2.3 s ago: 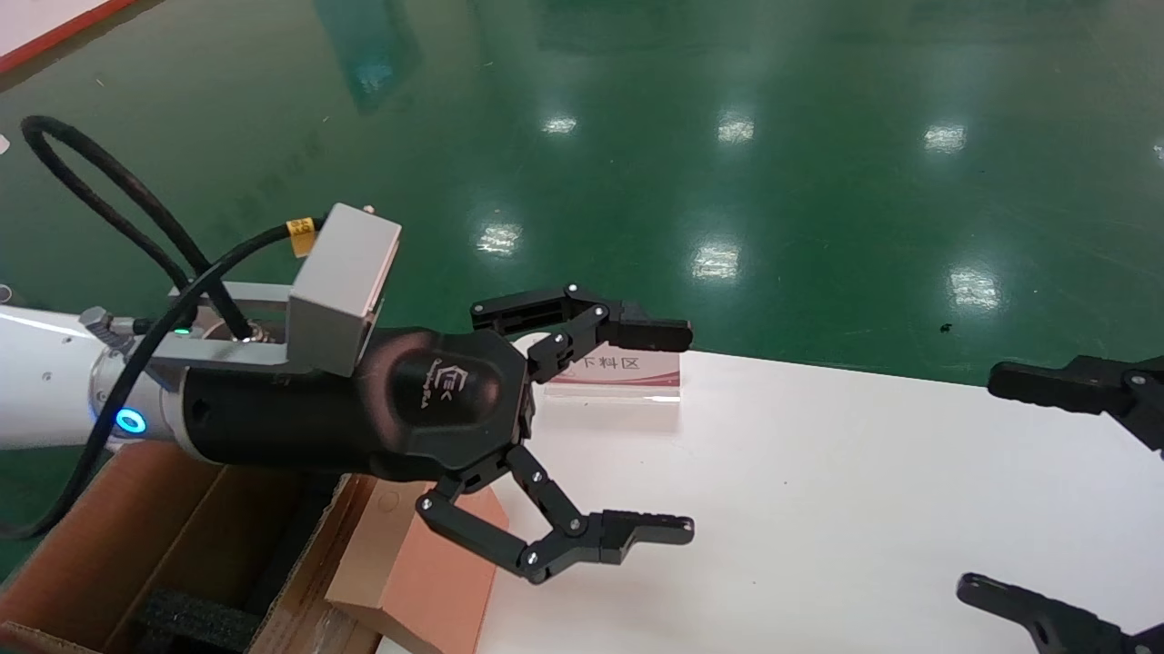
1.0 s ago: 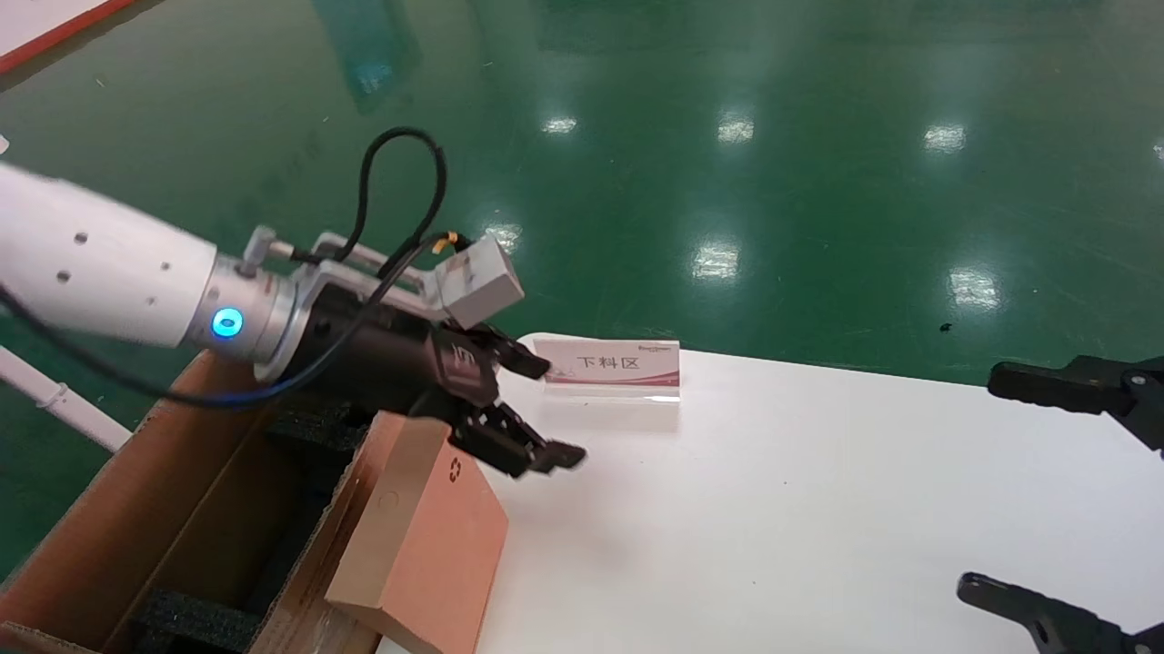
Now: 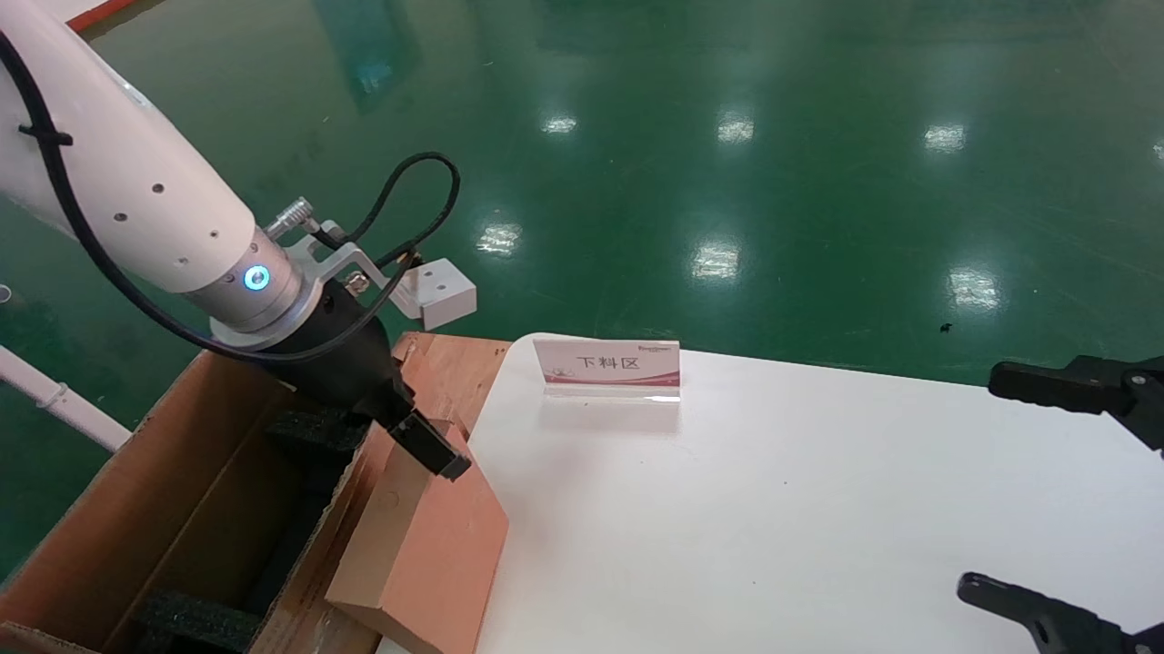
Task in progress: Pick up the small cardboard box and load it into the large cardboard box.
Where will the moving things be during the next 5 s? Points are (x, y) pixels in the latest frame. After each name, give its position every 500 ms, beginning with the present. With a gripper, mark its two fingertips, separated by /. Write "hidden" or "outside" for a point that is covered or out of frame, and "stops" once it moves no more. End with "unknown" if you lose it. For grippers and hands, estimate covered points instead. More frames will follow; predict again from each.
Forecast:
small cardboard box: (420, 541) (420, 541) (420, 541) (420, 541) (420, 541) (420, 541) (419, 541) (419, 541) (411, 547) (440, 428) (314, 242)
robot's left gripper: (468, 462)/(432, 403) (439, 501)/(401, 440) (430, 524)/(392, 462) (436, 529)/(395, 469) (429, 538)/(390, 478) (432, 548)/(394, 489) (433, 549)/(395, 489) (430, 546)/(396, 492) (430, 533)/(407, 498) (448, 414)/(433, 394) (320, 236)/(302, 214)
robot's right gripper: (971, 596)/(991, 376) (971, 596)/(991, 376) (970, 596)/(991, 376) (971, 595)/(991, 376) (971, 595)/(991, 376) (971, 595)/(991, 376) (971, 594)/(991, 376) (960, 577)/(980, 383) (938, 529)/(952, 410) (929, 482)/(934, 445) (930, 468)/(931, 458)

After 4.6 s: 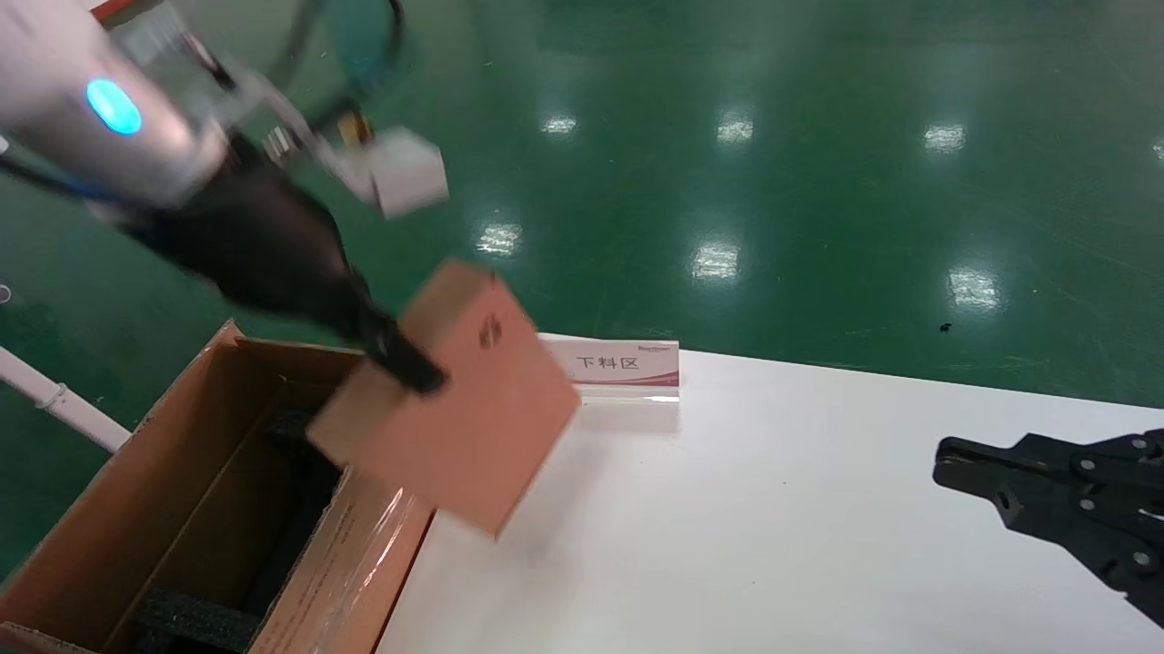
small cardboard box: (447, 398) (280, 203) (136, 401) (116, 451) (160, 462) (162, 499) (137, 504) (125, 500) (128, 484) (136, 465) (147, 456)
robot's left gripper: (441, 371)/(426, 350) (275, 238)/(256, 216) (92, 406)/(75, 382) (106, 428)/(89, 408) (181, 454)/(163, 438) (176, 487)/(158, 472) (152, 480)/(134, 465) (139, 475)/(121, 461) (142, 463)/(125, 448) (151, 446)/(135, 431) (157, 445)/(143, 432)
robot's right gripper: (929, 478)/(933, 449) (930, 468)/(931, 458) (930, 469)/(931, 457) (930, 491)/(937, 438) (942, 541)/(958, 402) (964, 584)/(984, 380) (971, 595)/(991, 376) stops

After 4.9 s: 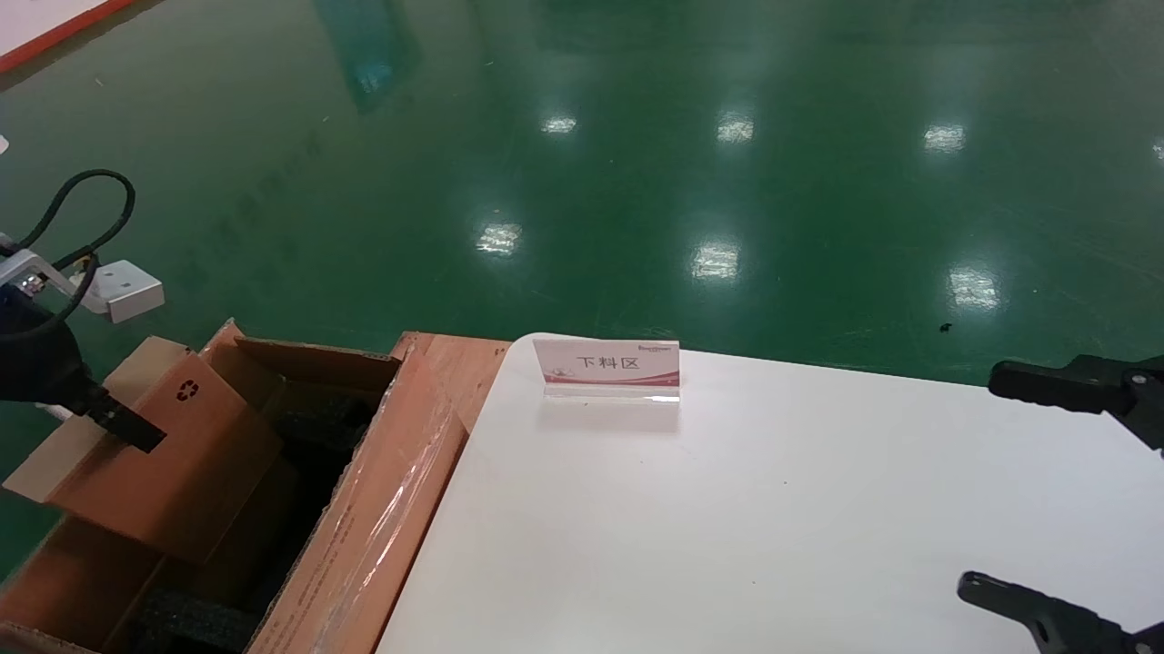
small cardboard box: (147, 451) (146, 478) (151, 496) (154, 510) (155, 516) (178, 520) (260, 533) stops
robot's left gripper: (159, 440)/(144, 427) (149, 469)/(134, 457) (155, 476)/(141, 466) (146, 502)/(131, 492) (142, 510)/(126, 500) (145, 514)/(119, 497) (195, 483)/(157, 450) (300, 408)/(268, 355) (368, 375)/(340, 309) (481, 409)/(469, 329) (598, 472)/(599, 370)

